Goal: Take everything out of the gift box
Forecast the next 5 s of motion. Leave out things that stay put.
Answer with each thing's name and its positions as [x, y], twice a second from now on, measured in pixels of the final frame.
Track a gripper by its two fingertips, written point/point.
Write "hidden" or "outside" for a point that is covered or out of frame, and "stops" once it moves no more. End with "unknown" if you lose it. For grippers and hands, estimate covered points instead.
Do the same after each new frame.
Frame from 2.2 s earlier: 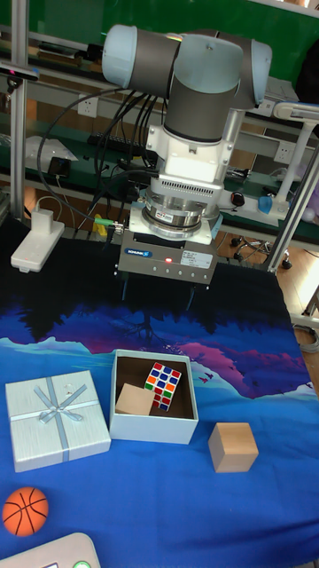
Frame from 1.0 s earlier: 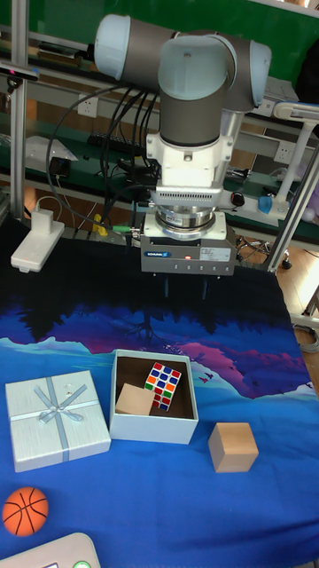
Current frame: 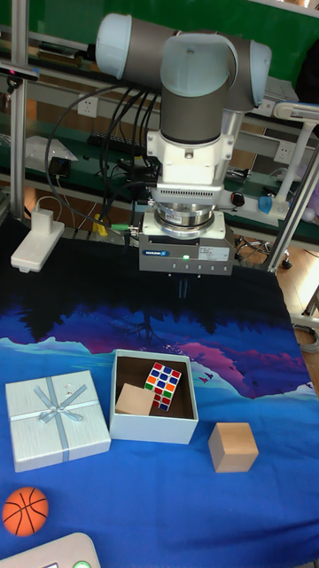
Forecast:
parallel robot gripper: [180, 297]/[185, 297] [176, 302]/[181, 303] [172, 307]/[177, 308] [167, 310]/[172, 311] [162, 310]/[167, 311] [161, 311]/[165, 312] [162, 312]/[167, 313] [164, 312]/[169, 313] [164, 307]/[169, 307] [163, 303]/[168, 303] [162, 308]/[167, 309]

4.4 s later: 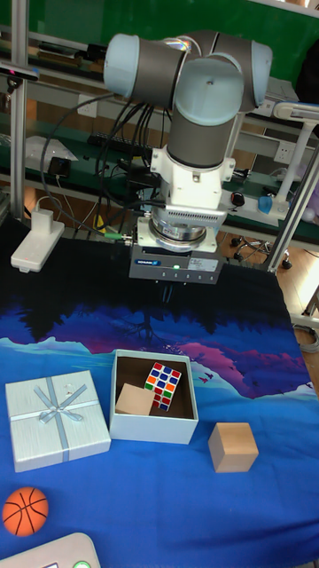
parallel robot gripper: [163, 301]/[168, 302] [162, 307]/[167, 308] [161, 319]/[169, 320] [154, 354]/[177, 355] [147, 388]/[185, 391] [145, 393]/[184, 398] [143, 388]/[181, 397] [140, 383]/[177, 396] [138, 381]/[177, 397] [134, 380]/[179, 399] [138, 379]/[178, 394]

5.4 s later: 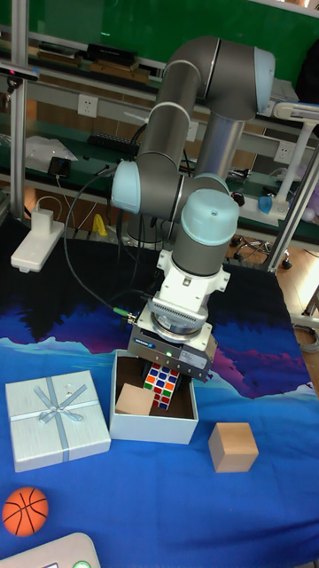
Rubik's cube: [160, 385] [160, 379] [159, 372] [159, 365] [176, 367] [194, 369] [212, 370] [213, 376] [215, 382] [216, 386] [216, 386]
parallel robot gripper: [143, 378]/[177, 390] [143, 372]/[177, 383] [142, 364]/[177, 375] [142, 356]/[177, 366] [160, 358]/[194, 369] [178, 360]/[211, 371] [196, 362]/[228, 373] [194, 359]/[237, 370] [192, 355]/[246, 367] [179, 354]/[238, 365] [156, 355]/[210, 363]

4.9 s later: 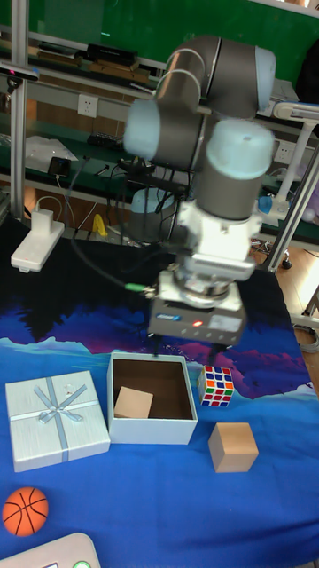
wooden cube: [133, 410] [133, 410] [133, 410] [133, 410] [133, 410] [130, 412] [127, 414] [124, 416] [121, 416] stops
light blue gift box: [151, 400] [151, 400] [151, 400] [151, 400] [151, 400] [146, 401] [141, 402] [136, 402] [133, 403] stops
light blue lid with ribbon bow: [57, 420] [57, 420] [57, 420] [57, 420] [57, 420] [55, 421] [53, 422] [51, 423] [47, 424] stops
parallel robot gripper: [156, 355]/[210, 363] [140, 369]/[194, 378] [121, 387]/[173, 395] [118, 387]/[168, 396] [118, 383]/[168, 392] [114, 389]/[164, 399] [109, 398]/[160, 408] [104, 405]/[155, 416] [102, 404]/[152, 417] [101, 403]/[151, 416] [102, 401]/[152, 413]

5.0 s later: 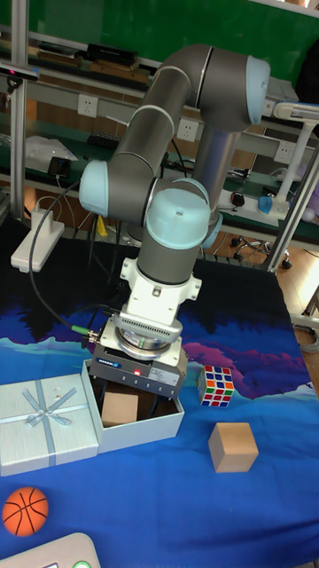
wooden cube: [120, 416] [124, 416] stops
parallel robot gripper: [102, 401]/[152, 413] [106, 398]/[157, 410] [110, 395]/[162, 407] [108, 398]/[160, 409] [105, 402]/[157, 412] [102, 405]/[154, 415] [99, 408]/[151, 419] [100, 406]/[152, 418] [107, 396]/[158, 409] [111, 381]/[163, 391] [111, 361]/[165, 367]

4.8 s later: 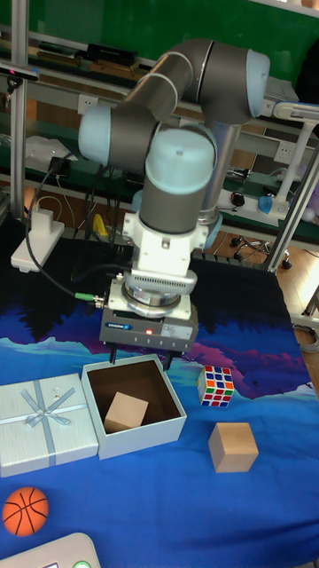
parallel robot gripper: [112, 364]/[165, 370] [110, 356]/[165, 362] [107, 348]/[164, 353] [112, 345]/[168, 348] [116, 342]/[172, 342] [129, 348]/[186, 347] [128, 349]/[185, 350] [123, 347]/[180, 351] [126, 347]/[182, 352] [124, 348]/[184, 352] [122, 350]/[185, 351]

